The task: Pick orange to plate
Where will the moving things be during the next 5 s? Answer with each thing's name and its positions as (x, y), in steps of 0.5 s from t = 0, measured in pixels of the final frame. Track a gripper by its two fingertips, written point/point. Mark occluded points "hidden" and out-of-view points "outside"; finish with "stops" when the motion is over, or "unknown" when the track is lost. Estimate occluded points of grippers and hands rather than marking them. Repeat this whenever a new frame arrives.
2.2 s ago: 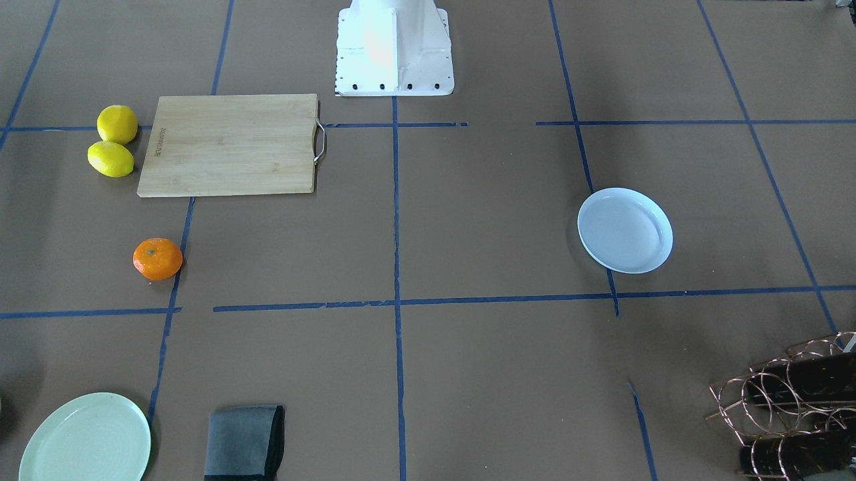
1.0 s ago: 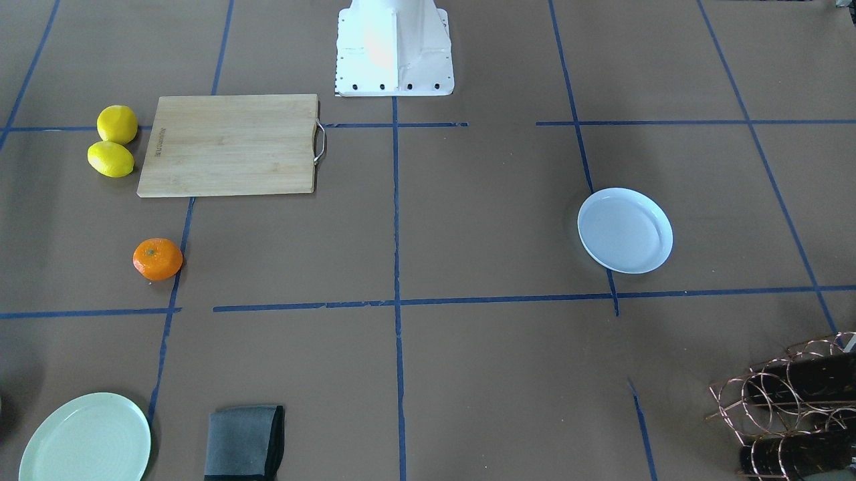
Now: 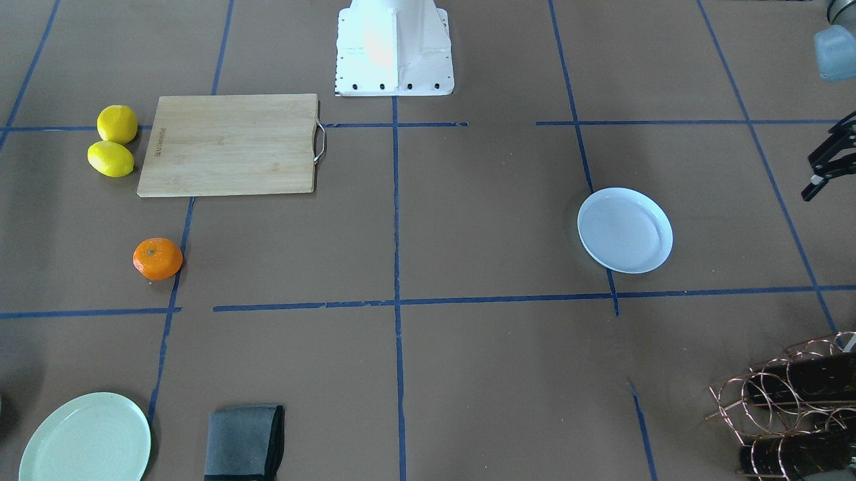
light blue plate: (625, 230) (625, 230) (624, 230) (614, 229) (604, 229) (589, 229) (468, 251) (419, 258) (405, 257) (395, 257) (395, 257)
right gripper: (805, 198)/(843, 195) (731, 212)/(764, 212) (661, 226)/(690, 227) (654, 225)/(674, 227) (646, 225)/(658, 227) (633, 225)/(637, 228) (513, 241)/(517, 243) (463, 242)/(479, 244) (446, 235)/(480, 237) (433, 230)/(481, 231) outside

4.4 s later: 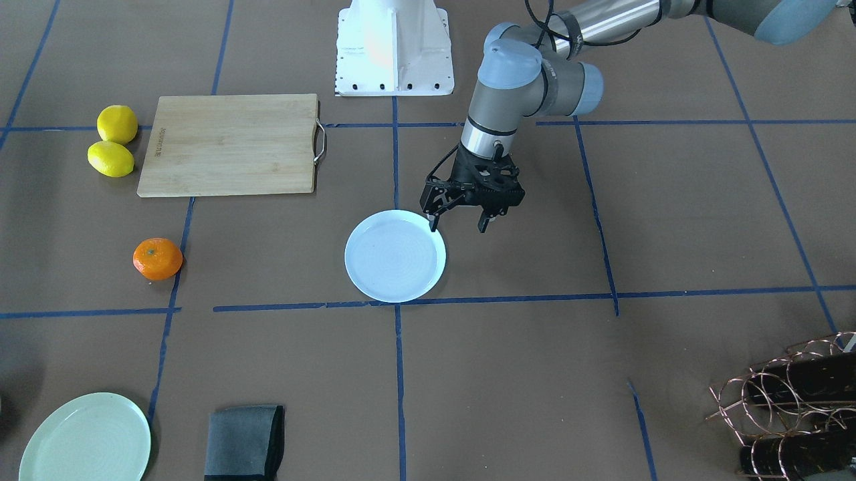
orange: (158, 259) (158, 259) (158, 259) (158, 259) (158, 259) (158, 259) (158, 259) (160, 260) (164, 260) (239, 256) (318, 252)
left gripper: outside outside outside outside (107, 243)/(40, 262) (131, 246)/(66, 263) (170, 251)/(110, 264) (185, 254)/(131, 265) (188, 256)/(141, 266) (263, 252)/(217, 260) (341, 249)/(296, 255)

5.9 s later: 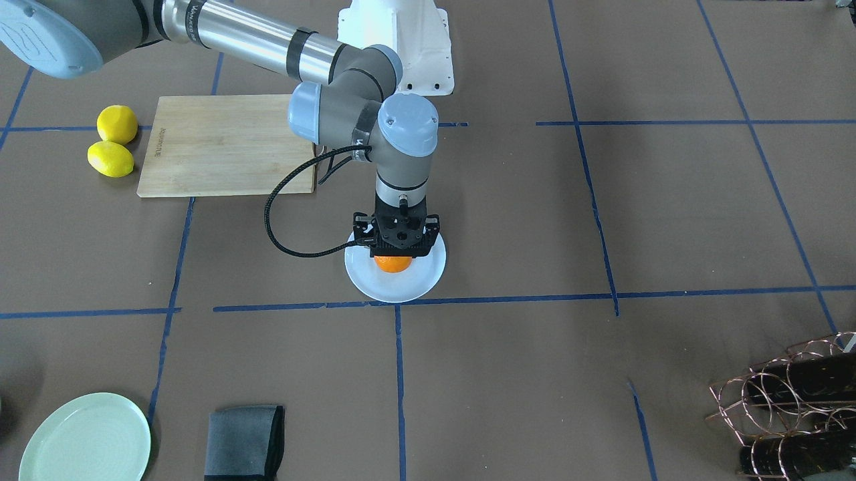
left gripper: (416, 254)/(370, 254) (394, 265)/(336, 267) (372, 275)/(302, 281) outside outside outside outside outside outside outside outside

